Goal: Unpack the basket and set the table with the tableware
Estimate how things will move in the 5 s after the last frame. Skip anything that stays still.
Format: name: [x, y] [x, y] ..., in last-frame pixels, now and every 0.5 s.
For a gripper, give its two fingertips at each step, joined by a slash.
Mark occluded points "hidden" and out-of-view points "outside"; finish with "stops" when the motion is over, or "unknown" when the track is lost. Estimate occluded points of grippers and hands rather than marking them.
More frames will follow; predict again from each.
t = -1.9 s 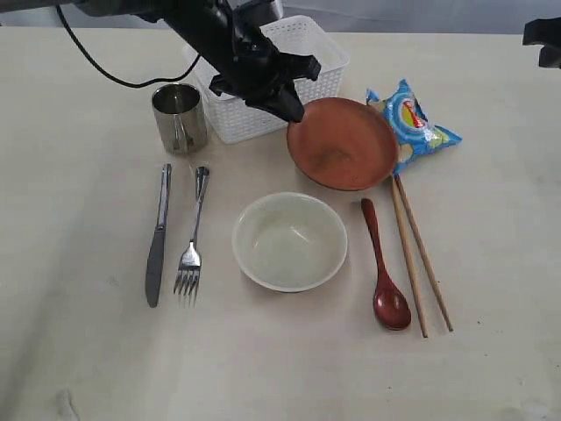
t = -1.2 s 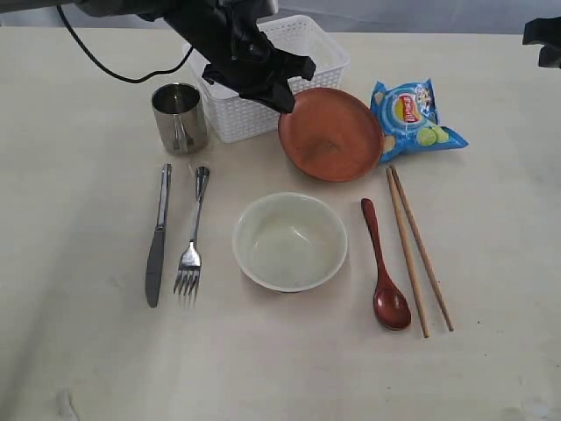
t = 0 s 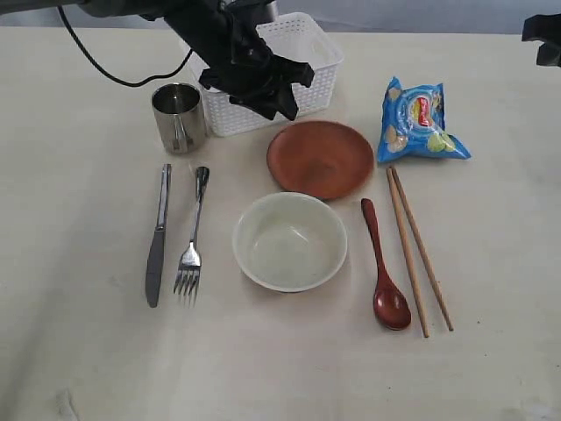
blue chips bag: [418, 123] [418, 123] [420, 124] [420, 124] [411, 120] [388, 111] [366, 103] [324, 132] [327, 154] [333, 158] [330, 158]
robot's left gripper: [279, 116]/[300, 117] [282, 69]/[307, 70] [260, 44]/[261, 44] [209, 73]/[210, 73] [206, 34]/[206, 34] stops
robot's right gripper: [538, 57]/outside [521, 59]/outside [414, 86]/[457, 83] [400, 110]/[441, 103] [411, 119]/[431, 116] [421, 116]/[422, 116] [393, 84]/[394, 84] [317, 137]/[318, 137] [332, 146]/[332, 145] [333, 154]/[340, 151] [328, 138]/[343, 132]

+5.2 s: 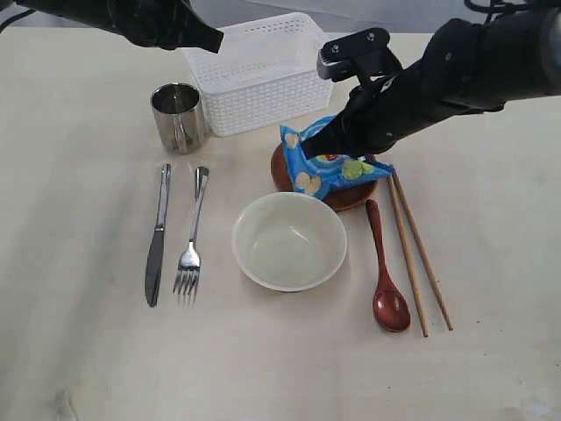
brown round plate: [325, 169] [325, 169] [327, 168] [333, 155] [343, 152] stops
blue chips bag: [329, 158] [326, 160] [335, 156] [345, 143] [360, 138] [337, 142] stops
robot's left gripper: [207, 34]/[207, 34] [207, 34]/[207, 34] [207, 34]/[207, 34] [207, 34]/[207, 34] [207, 34]/[207, 34] [207, 34]/[208, 34] [208, 35]/[208, 35] [214, 49]/[214, 49] [217, 54]/[218, 54] stops
robot's right gripper: [335, 146]/[336, 146] [335, 164]/[335, 164] [351, 158]/[351, 158] [362, 146]/[362, 146] [383, 142]/[383, 142] [353, 139]/[354, 139] [402, 139]/[446, 134] [420, 195]/[457, 192] [434, 259]/[473, 255] [428, 269]/[467, 268] [411, 258]/[442, 255]

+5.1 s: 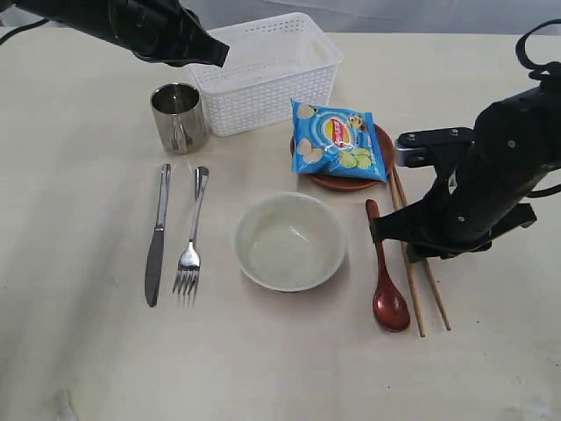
wooden chopstick: [422, 248] [422, 248] [422, 248] [423, 243] [423, 238] [424, 233] [360, 197] [285, 206] [283, 226] [291, 226] [293, 229]
robot's left gripper: [218, 55]/[218, 56] [218, 55]/[218, 56] [218, 55]/[218, 56] [218, 55]/[218, 56] [218, 55]/[218, 56] [219, 58]/[219, 58] [191, 30]/[191, 31] [66, 18]/[66, 18] [69, 26]/[69, 26] [70, 30]/[70, 30] [71, 32]/[71, 32]
robot's right gripper: [412, 255]/[443, 251] [420, 248]/[452, 244] [422, 262]/[454, 259] [425, 273]/[457, 271] [431, 282]/[446, 281] [430, 261]/[436, 261] [394, 220]/[400, 220] [291, 251]/[297, 251] [277, 258]/[283, 258] [297, 267]/[303, 268] [291, 264]/[297, 265]

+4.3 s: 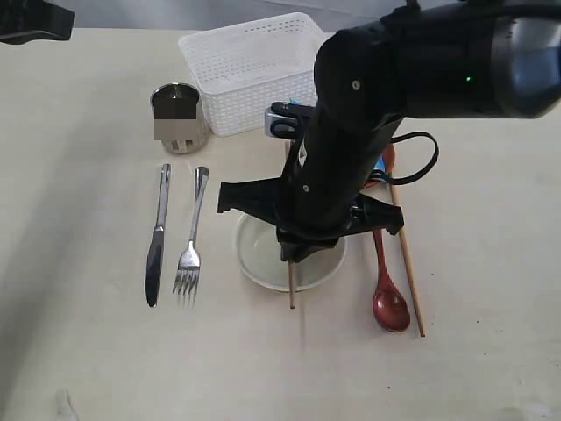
wooden chopstick: [407, 253] [407, 253] [407, 253] [407, 253] [407, 253] [407, 253] [409, 253] [417, 245] [409, 194] [337, 228] [307, 235]
robot's right gripper: [285, 253]/[291, 254] [293, 266]/[299, 267] [272, 265]/[313, 272] [331, 185]/[376, 191] [405, 216]/[444, 223] [397, 233]/[434, 239] [398, 236]/[436, 242] [416, 247]/[422, 248] [421, 167]/[427, 168] [318, 222]/[324, 223] [303, 224]/[309, 225]

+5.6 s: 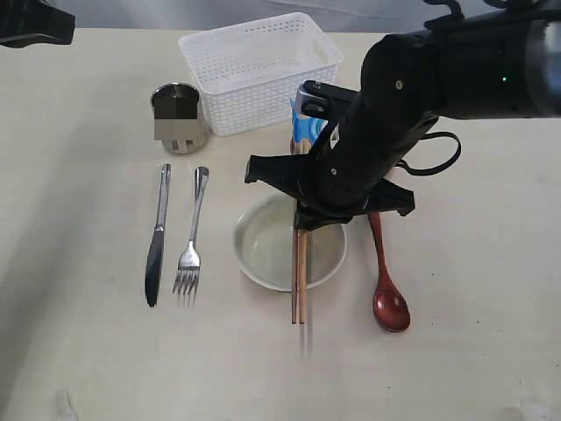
robot's left gripper: [72, 34]/[72, 34] [72, 35]/[72, 35] [72, 34]/[72, 34] [67, 10]/[67, 10] [67, 10]/[67, 10] [67, 9]/[67, 9] [67, 8]/[67, 8] [67, 8]/[67, 8] [67, 8]/[67, 8] [67, 8]/[67, 8] outside
robot's right gripper: [300, 221]/[306, 222] [278, 217]/[325, 226] [274, 178]/[320, 181] [331, 2]/[332, 2] outside outside outside outside outside stops

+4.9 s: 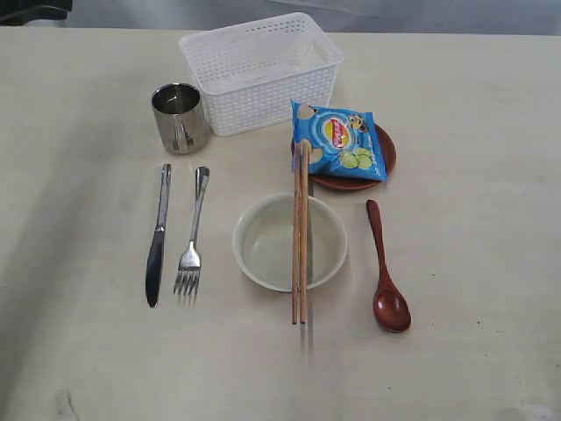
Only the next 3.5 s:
robot's left gripper: [66, 6]/[66, 6] outside outside outside outside outside stops

